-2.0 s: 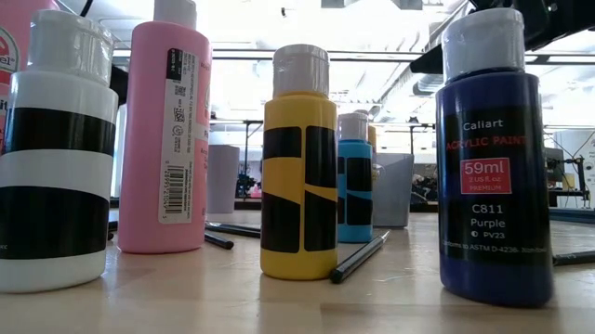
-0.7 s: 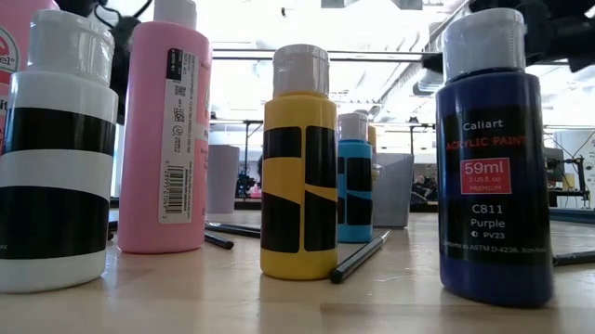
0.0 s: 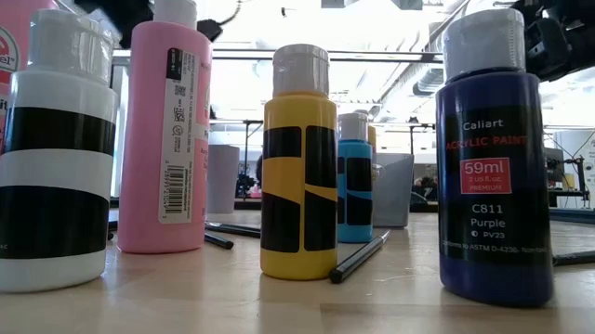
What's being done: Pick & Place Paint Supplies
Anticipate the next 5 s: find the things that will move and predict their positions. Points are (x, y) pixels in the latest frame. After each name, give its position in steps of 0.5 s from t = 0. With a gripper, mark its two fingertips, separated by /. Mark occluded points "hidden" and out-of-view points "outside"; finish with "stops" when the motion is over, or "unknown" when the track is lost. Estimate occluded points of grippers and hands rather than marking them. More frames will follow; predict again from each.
robot's left gripper: (211, 119)/(211, 119) (203, 158)/(203, 158) (203, 186)/(212, 184) (198, 194)/(216, 192) (194, 206)/(213, 205) (192, 225)/(211, 225) (194, 225)/(206, 226) (196, 226)/(201, 226) (199, 222)/(199, 222) (205, 193)/(205, 193) (216, 153)/(216, 153)
robot's right gripper: (447, 92)/(447, 92) (449, 97)/(449, 97) (449, 97)/(449, 97) (449, 97)/(449, 97) (449, 98)/(449, 98) (448, 104)/(448, 104) stops

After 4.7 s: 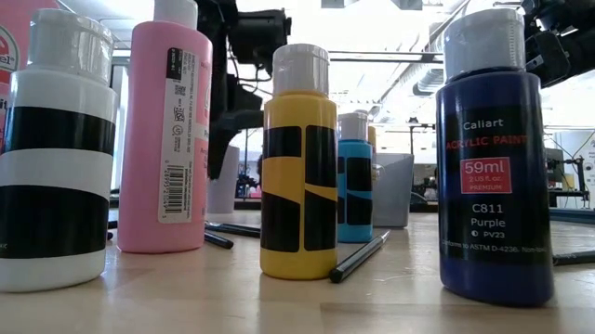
thin black paintbrush: hidden hidden hidden (208, 109) (213, 123) (219, 137) (224, 152) (221, 167) (219, 174) stops
robot's left gripper: (213, 175)/(213, 175) (218, 137)/(218, 137) (227, 91)/(227, 91) (243, 70)/(243, 70) (242, 104)/(242, 104) (238, 119)/(238, 119) (236, 124)/(236, 124) (235, 120)/(242, 119) (259, 82)/(263, 79) (272, 70)/(272, 69) (246, 60)/(246, 60)

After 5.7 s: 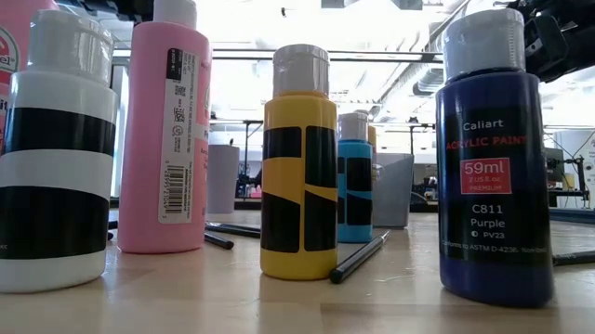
robot's left gripper: (192, 8)/(192, 8) (191, 27)/(191, 27) (165, 75)/(165, 75) (156, 74)/(156, 74) (127, 102)/(127, 102) (129, 89)/(129, 89) (142, 46)/(142, 46) (104, 91)/(104, 91) (98, 89)/(98, 89) (90, 86)/(90, 86) (92, 88)/(90, 85)
robot's right gripper: (444, 93)/(444, 93) (442, 87)/(442, 87) (437, 72)/(437, 72) (437, 73)/(437, 73) (435, 76)/(435, 76) (435, 75)/(435, 75) (434, 72)/(434, 72) (435, 72)/(435, 72) (435, 73)/(435, 73) (435, 72)/(435, 73) (435, 65)/(435, 65)

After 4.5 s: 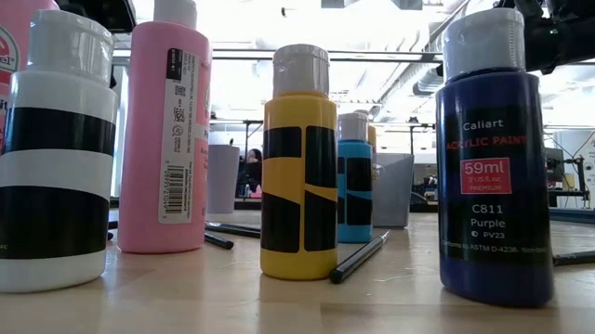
robot's left gripper: (90, 86)/(90, 86) (92, 88)/(90, 85) (138, 2)/(137, 1) outside (135, 33)/(134, 32) (158, 12)/(157, 11) outside outside outside stops
robot's right gripper: (435, 72)/(435, 73) (435, 65)/(435, 65) (432, 31)/(432, 31) (426, 44)/(426, 44) (421, 42)/(421, 42) (420, 22)/(420, 22) outside outside outside outside outside

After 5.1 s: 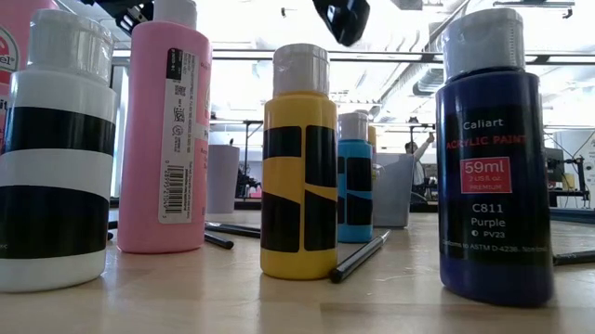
robot's left gripper: outside outside (142, 9)/(141, 8) (133, 6)/(132, 5) (132, 7)/(131, 6) (135, 59)/(134, 58) (139, 21)/(137, 20) (123, 19)/(122, 17) (124, 39)/(123, 37) (117, 77)/(115, 76) (124, 103)/(123, 102)
robot's right gripper: outside outside/(241, 1) outside stops

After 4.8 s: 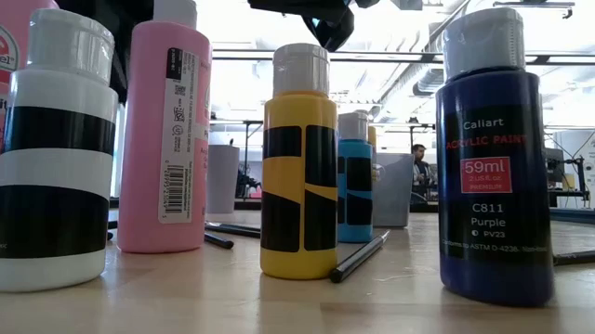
pink paint bottle with white cap: (166, 126) (182, 124) (203, 125) (205, 125) (205, 125) (205, 125) (205, 125) (205, 125) (204, 124) (204, 124) (236, 85)
black paintbrush: (203, 236) (203, 236) (215, 235) (232, 233) stops
robot's left gripper: (121, 98)/(120, 97) (135, 101)/(134, 100) (156, 85)/(155, 84) (132, 114)/(131, 113) (135, 81)/(134, 80) (136, 83)/(134, 82) (135, 83)/(134, 82) (137, 82)/(136, 81) (143, 85)/(141, 84) stops
robot's right gripper: outside outside outside (255, 11)/(255, 12) (251, 1)/(251, 6) outside/(243, 6) outside/(219, 12) outside/(200, 30) outside/(200, 31) (195, 1)/(199, 25) outside

